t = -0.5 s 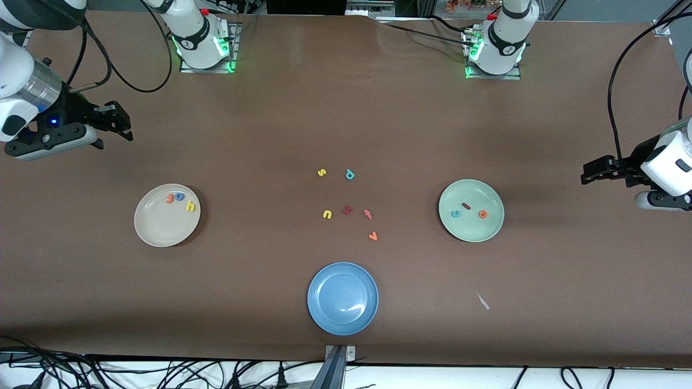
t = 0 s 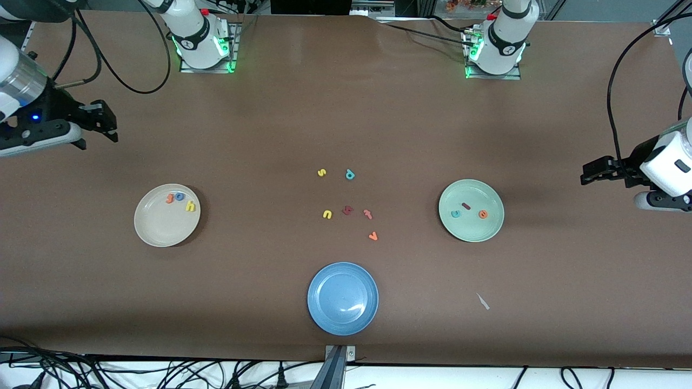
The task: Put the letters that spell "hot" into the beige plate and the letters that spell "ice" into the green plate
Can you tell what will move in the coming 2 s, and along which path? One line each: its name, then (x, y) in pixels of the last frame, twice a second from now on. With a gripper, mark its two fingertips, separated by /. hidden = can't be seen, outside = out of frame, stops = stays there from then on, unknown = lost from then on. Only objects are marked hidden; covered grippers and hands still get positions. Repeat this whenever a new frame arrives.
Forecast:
robot's right gripper: (86, 146)/(115, 139) (78, 148)/(108, 141) (80, 146)/(111, 140) (78, 143)/(117, 137) (69, 142)/(111, 136)

